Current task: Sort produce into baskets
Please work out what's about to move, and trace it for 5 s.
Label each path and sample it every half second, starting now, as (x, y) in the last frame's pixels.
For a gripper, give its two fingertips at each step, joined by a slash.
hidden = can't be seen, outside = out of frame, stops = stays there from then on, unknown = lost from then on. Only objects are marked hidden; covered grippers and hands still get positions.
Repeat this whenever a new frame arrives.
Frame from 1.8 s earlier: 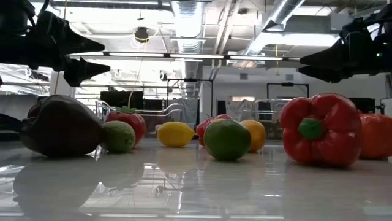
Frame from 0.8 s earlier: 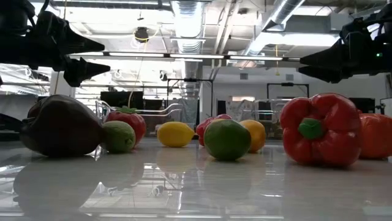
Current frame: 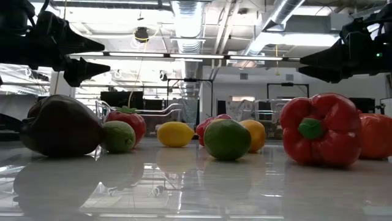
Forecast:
red tomato with green stem: (125, 128) (125, 128) (125, 128) (125, 128) (125, 128) (125, 128) (125, 128) (124, 128) (121, 123) (137, 95) (143, 92)
robot's left gripper: (109, 69)/(105, 51) (109, 69)/(105, 51) (108, 69)/(109, 51) (110, 41)/(101, 16) (123, 22)/outside (134, 65)/(121, 43) (144, 93)/(135, 86) (141, 115)/(132, 123) (125, 130)/(119, 138) (146, 90)/(146, 97) (147, 88)/(155, 92)
robot's right gripper: (300, 63)/(299, 73) (300, 63)/(299, 73) (300, 63)/(299, 73) (301, 44)/(299, 64) (305, 30)/(299, 54) (300, 38)/(294, 60) (280, 35)/(275, 49) (266, 46)/(264, 56) (266, 44)/(264, 55) (266, 42)/(264, 55) (264, 45)/(263, 57)

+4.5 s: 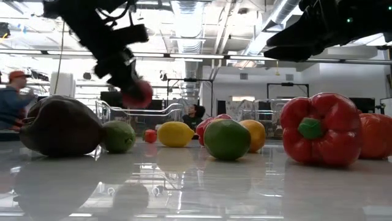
red tomato with green stem: (137, 95) (143, 92) (150, 106) (156, 123) (152, 126) (149, 126) (152, 127) (153, 127) (150, 127) stops
small red strawberry: (149, 136) (149, 136) (149, 136) (149, 136) (149, 136) (150, 135) (149, 120) (147, 76) hidden hidden hidden
robot's left gripper: (146, 90)/(146, 97) (147, 88)/(155, 92) (149, 87)/(158, 90) (162, 100)/(162, 102) (157, 130)/(157, 136) (151, 138)/(152, 142) (157, 125)/(157, 127) (141, 79)/(145, 82) (145, 73)/(153, 75) (171, 104)/(174, 102) (180, 123)/(184, 127)
robot's right gripper: (266, 42)/(264, 55) (264, 45)/(263, 57) (264, 46)/(262, 57) (264, 42)/(261, 54) (265, 41)/(261, 53) (267, 40)/(262, 54) (267, 41)/(262, 55) (266, 38)/(262, 52) (261, 34)/(256, 47) (258, 28)/(253, 42) (259, 25)/(252, 39)

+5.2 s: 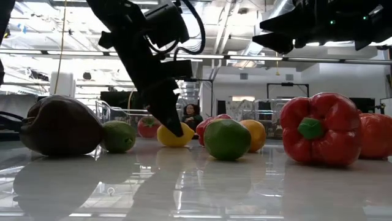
yellow lemon: (175, 134) (162, 101) (145, 94) (131, 125) (129, 130) stops
dark avocado: (61, 126) (61, 126) (61, 126) (61, 126) (61, 126) (61, 126) (38, 126) (33, 119) (119, 76) (140, 91) (139, 108)
robot's left gripper: (176, 130)/(180, 135) (168, 122)/(168, 125) (144, 68)/(148, 75) (145, 87)/(152, 92) (129, 68)/(125, 50) (111, 99)/(111, 94) (74, 137)/(62, 149) (74, 129)/(63, 140) (140, 76)/(145, 82) (151, 88)/(158, 94) (148, 94)/(160, 97)
robot's right gripper: (259, 25)/(252, 40) (259, 27)/(252, 42) (257, 31)/(250, 46) (255, 32)/(249, 47) (255, 31)/(249, 46) (255, 28)/(249, 44) (255, 27)/(249, 44) (255, 28)/(248, 44) (256, 24)/(249, 41) (260, 22)/(250, 38) (259, 53)/(244, 61)

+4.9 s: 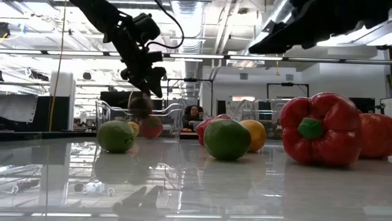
red tomato with green stem: (150, 126) (152, 127) (155, 127) (166, 128) stops
dark avocado: (140, 106) (133, 118) (127, 127) stops
yellow lemon: (221, 133) (221, 133) (219, 133) (213, 133) (202, 103) (191, 73) (171, 81) (166, 111) (165, 131) stops
large red bell pepper: (321, 130) (321, 130) (323, 131) (335, 133) stops
yellow-orange mango: (249, 136) (249, 136) (251, 136) (265, 136) stops
robot's left gripper: (149, 94)/(160, 97) (173, 66)/(182, 65) (170, 41)/(175, 33) (157, 1)/outside (155, 5)/outside (153, 11)/outside (145, 33)/(152, 30) (141, 40)/(149, 40) (131, 35)/(139, 32) stops
robot's right gripper: (265, 44)/(248, 53) (239, 92)/(227, 95) (222, 136)/(217, 127) (217, 146)/(215, 137) (218, 66)/(219, 67) (188, 64)/(193, 68) (161, 85)/(167, 86) (169, 89)/(175, 90) (207, 84)/(201, 89) (211, 95)/(200, 92) (219, 119)/(204, 113)

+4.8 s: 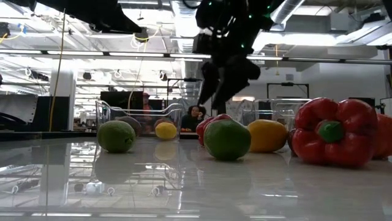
tapered red bell pepper: (215, 130) (201, 130) (187, 130) (184, 130) (184, 130) (195, 120) (219, 94) (261, 98) (277, 112) (286, 126) (288, 129)
robot's left gripper: (133, 32)/(141, 32) (133, 33)/(141, 33) (132, 35)/(140, 35) (131, 39)/(139, 39) (131, 40)/(138, 40) (132, 40)/(139, 40) (132, 40)/(139, 39) (132, 37)/(140, 36) (133, 32)/(141, 31) (135, 10)/(144, 8) (137, 9)/(145, 5)
robot's right gripper: (213, 109)/(200, 104) (228, 134)/(211, 126) (214, 129)/(203, 123) (200, 107)/(193, 103) (186, 108)/(179, 108) (187, 129)/(181, 127) (217, 100)/(212, 94) (266, 100)/(267, 97) (271, 84)/(275, 85) (295, 92)/(308, 100) (308, 117)/(326, 117)

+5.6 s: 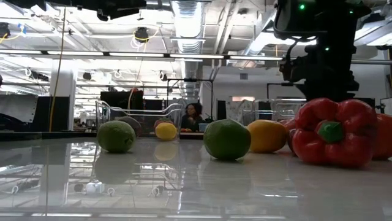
orange bell pepper: hidden hidden (280, 69) (276, 106) (274, 129) stops
red-orange pumpkin: (370, 136) (370, 136) (370, 136) (370, 136) (370, 136) (370, 136) (370, 136) (336, 92) (300, 79) (294, 103) (295, 127)
robot's left gripper: (139, 11)/(146, 6) (139, 15)/(146, 10) (139, 16)/(146, 10) (139, 17)/(146, 11) (139, 19)/(146, 14) (139, 25)/(145, 20) (139, 25)/(145, 20) (139, 25)/(145, 20) (140, 24)/(146, 17) (140, 28)/(145, 21) (140, 27)/(145, 21)
robot's right gripper: (318, 133)/(331, 130) (310, 118)/(319, 116) (275, 62)/(284, 64) (279, 70)/(290, 71) (319, 76)/(314, 84) (336, 107)/(333, 107) (356, 142)/(348, 136) (326, 97)/(323, 97) (277, 75)/(287, 71) (264, 71)/(271, 73) (264, 103)/(257, 107)

